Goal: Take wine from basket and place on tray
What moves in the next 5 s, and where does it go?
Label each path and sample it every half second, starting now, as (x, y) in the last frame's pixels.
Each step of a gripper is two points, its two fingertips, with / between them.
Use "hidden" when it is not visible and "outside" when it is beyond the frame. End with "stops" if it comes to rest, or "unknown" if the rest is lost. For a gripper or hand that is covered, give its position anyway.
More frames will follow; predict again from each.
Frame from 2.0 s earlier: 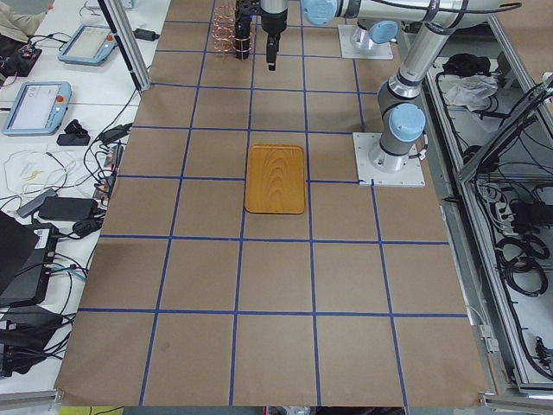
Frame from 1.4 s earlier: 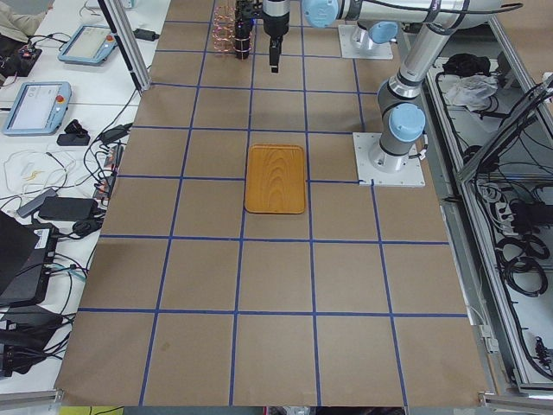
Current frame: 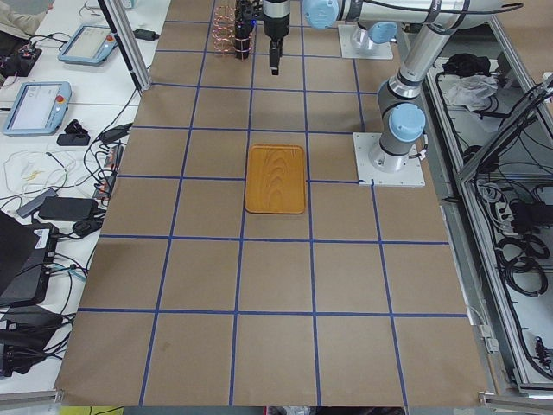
dark wine bottle: (244, 30) (244, 30) (244, 30) (244, 29) (243, 24) (242, 16) (241, 10) (244, 10) (249, 28) (256, 55) (263, 82)
robot's left gripper: (275, 75)/(279, 58) (276, 76)/(279, 59) (277, 79)/(280, 63) (277, 79)/(280, 63) (277, 77)/(281, 61) (277, 78)/(281, 62) (277, 78)/(281, 62) (277, 78)/(280, 62) (275, 78)/(279, 62) (267, 89)/(271, 72) (265, 92)/(269, 74)
robot's right gripper: outside outside outside outside (243, 1)/outside (243, 1)/outside outside outside outside (271, 35)/(273, 30) (263, 59)/(265, 54)

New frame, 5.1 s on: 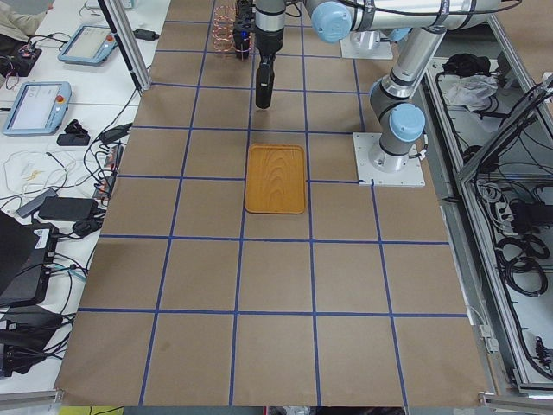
dark wine bottle: (264, 86) (266, 91) (265, 96) (261, 101) stops
robot's left gripper: (265, 91)/(269, 74) (265, 91)/(270, 74) (266, 92)/(271, 75) (267, 91)/(271, 74) (267, 92)/(271, 75) (266, 91)/(271, 74) (267, 94)/(271, 76) (264, 91)/(269, 73) (261, 81)/(263, 63) (260, 80)/(262, 62) (259, 88)/(261, 71)
robot's right gripper: (264, 62)/(266, 57) (266, 71)/(269, 66) (264, 76)/(267, 71) (258, 82)/(262, 77) (261, 84)/(264, 78) (259, 80)/(267, 68) (255, 47)/(264, 35) (261, 4)/outside outside outside outside

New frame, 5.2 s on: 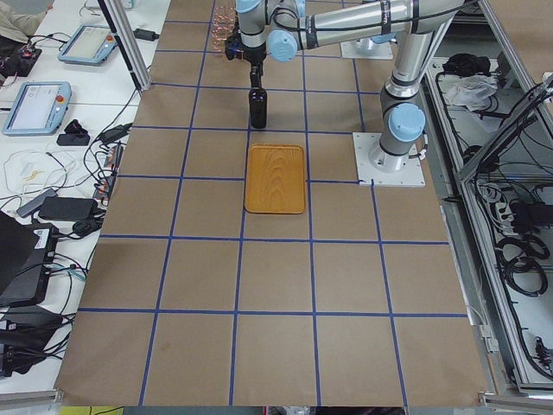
dark wine bottle: (258, 105) (258, 105) (258, 105) (258, 105) (257, 105) (255, 105) (256, 124) (260, 140) (268, 150) (271, 156) (273, 159)
robot's left gripper: (259, 91)/(261, 75) (258, 93)/(260, 79) (257, 93)/(259, 80) (257, 92)/(259, 81) (258, 91)/(259, 85) (254, 90)/(255, 85) (251, 101)/(253, 95) (260, 128)/(263, 122) (269, 139)/(271, 132) (270, 143)/(272, 136) (270, 144)/(272, 137)

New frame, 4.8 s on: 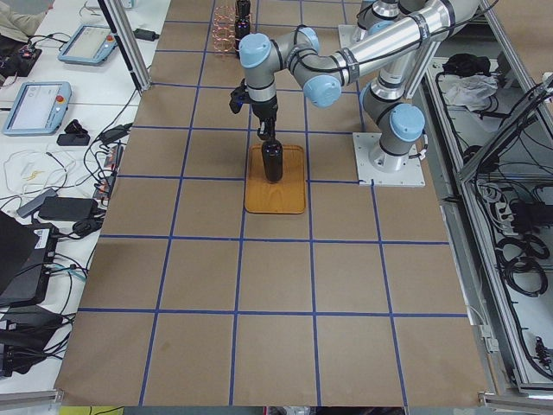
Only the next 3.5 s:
robot's left gripper: (269, 144)/(272, 137) (269, 145)/(272, 136) (267, 135)/(273, 115) (265, 102)/(267, 84) (266, 74)/(269, 57) (271, 63)/(275, 45) stops

